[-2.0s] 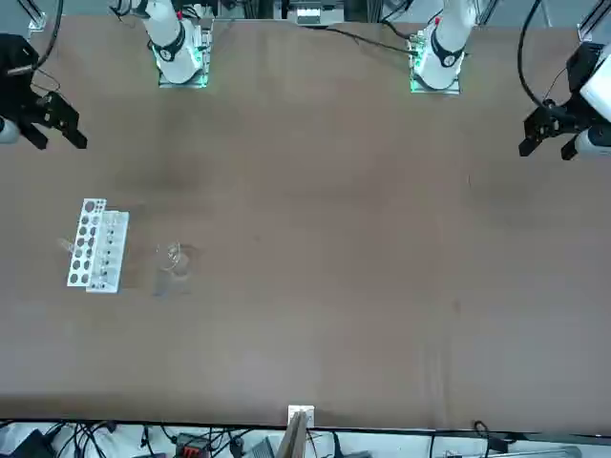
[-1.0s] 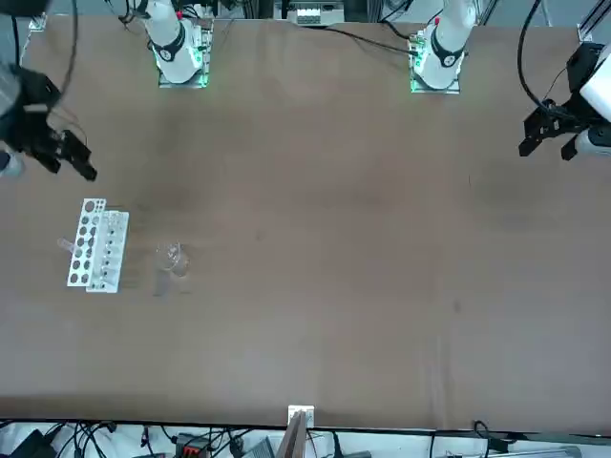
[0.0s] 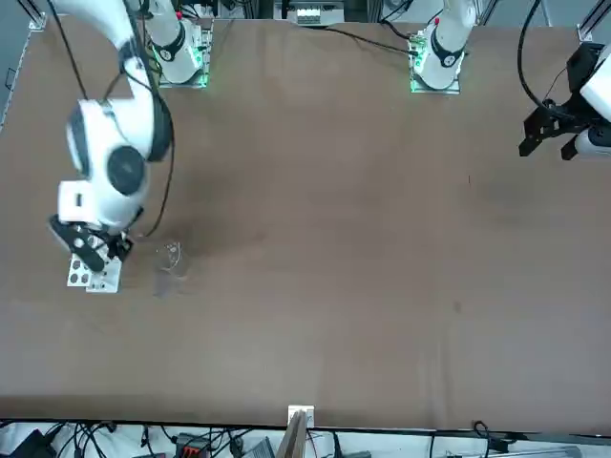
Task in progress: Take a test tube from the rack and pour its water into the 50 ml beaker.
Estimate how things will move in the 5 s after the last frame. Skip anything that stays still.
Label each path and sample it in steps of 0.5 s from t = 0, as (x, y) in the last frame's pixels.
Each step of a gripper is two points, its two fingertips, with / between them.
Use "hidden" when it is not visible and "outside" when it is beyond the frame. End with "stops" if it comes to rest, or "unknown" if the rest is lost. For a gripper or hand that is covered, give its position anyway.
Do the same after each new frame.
left gripper: (122, 261)/(94, 239) (107, 272)/(91, 242) (87, 277)/(84, 241) (74, 274)/(77, 239) (68, 271)/(73, 237) (63, 268)/(69, 236) (64, 266)/(71, 235) (60, 263)/(67, 234) (61, 260)/(66, 237) stops

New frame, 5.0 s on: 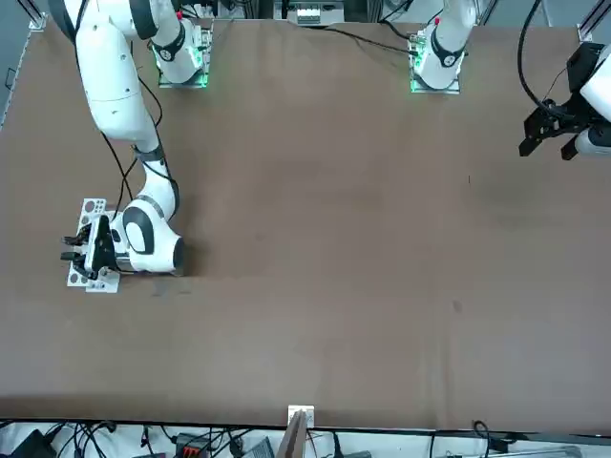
clear glass test tube: (77, 251) (75, 251) (69, 252) (55, 253) (49, 253) hidden hidden hidden hidden (195, 235) (200, 234)
left gripper: (60, 256)/(63, 240) (58, 256)/(61, 240) (51, 258)/(54, 242) (37, 259)/(40, 243) (22, 256)/(27, 239) (38, 253)/(42, 234) (84, 250)/(86, 234) (115, 248)/(116, 232) (146, 246)/(146, 231) (178, 244)/(176, 230) (186, 244)/(183, 229)

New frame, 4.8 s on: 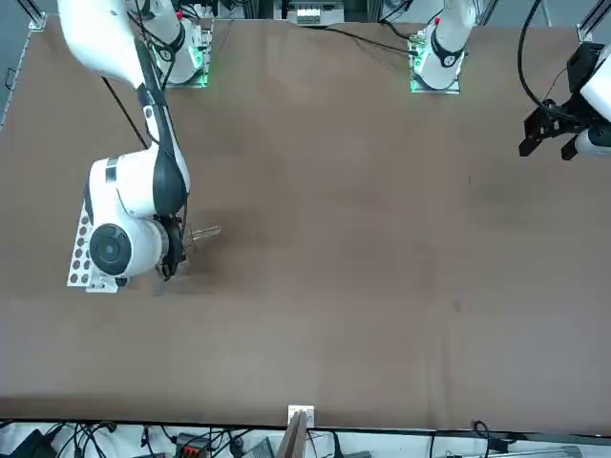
clear glass test tube: (198, 235) (201, 233) (201, 230) (201, 228) (200, 226) (196, 226) (194, 224) (191, 224) (190, 225) (187, 229) (176, 235)
left gripper: (183, 244)/(180, 229) (189, 244)/(186, 229) (190, 243)/(186, 228) (190, 242)/(185, 227) (189, 240)/(184, 226) (187, 240)/(181, 226) (187, 239)/(181, 225) (186, 239)/(180, 225) (183, 239)/(178, 225) (176, 242)/(171, 227) (155, 245)/(153, 229)

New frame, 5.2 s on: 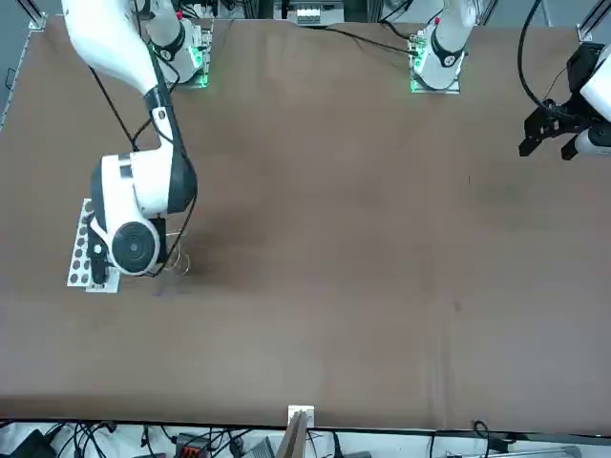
clear glass test tube: (166, 236) hidden hidden hidden hidden hidden (41, 240) (45, 242) (48, 243) (52, 244) (53, 245)
left gripper: (139, 245)/(138, 230) (88, 248)/(90, 232) (59, 246)/(64, 229) (31, 243)/(38, 227) (23, 241)/(31, 224) (22, 239)/(31, 223) (22, 239)/(32, 223) (25, 241)/(35, 225) (29, 243)/(38, 227) (32, 244)/(41, 229) (34, 245)/(42, 229)

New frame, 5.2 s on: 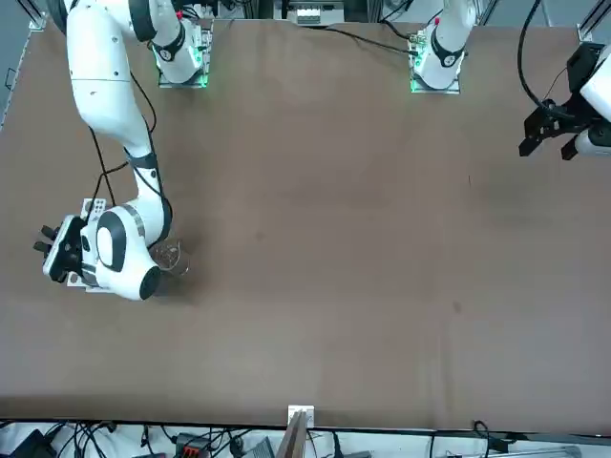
clear glass test tube: (53, 245) (58, 247) (64, 248) (67, 248) (71, 249) (74, 250) (77, 251) hidden hidden hidden (77, 251)
left gripper: (34, 245)/(42, 229) (38, 247)/(47, 231) (43, 247)/(51, 231) (45, 248)/(52, 232) (48, 249)/(55, 233) (49, 250)/(56, 233) (48, 255)/(59, 229) (53, 257)/(66, 219) (67, 266)/(74, 223) (92, 259)/(99, 220) (95, 238)/(92, 195)

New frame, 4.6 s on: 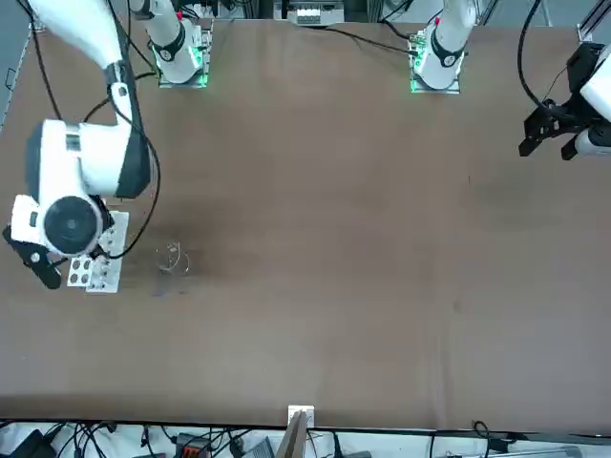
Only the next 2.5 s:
left gripper: (98, 256)/(107, 218) (95, 232)/(87, 188) (88, 201)/(57, 191) (88, 180)/(50, 177) (90, 158)/(52, 157) (93, 136)/(54, 136)

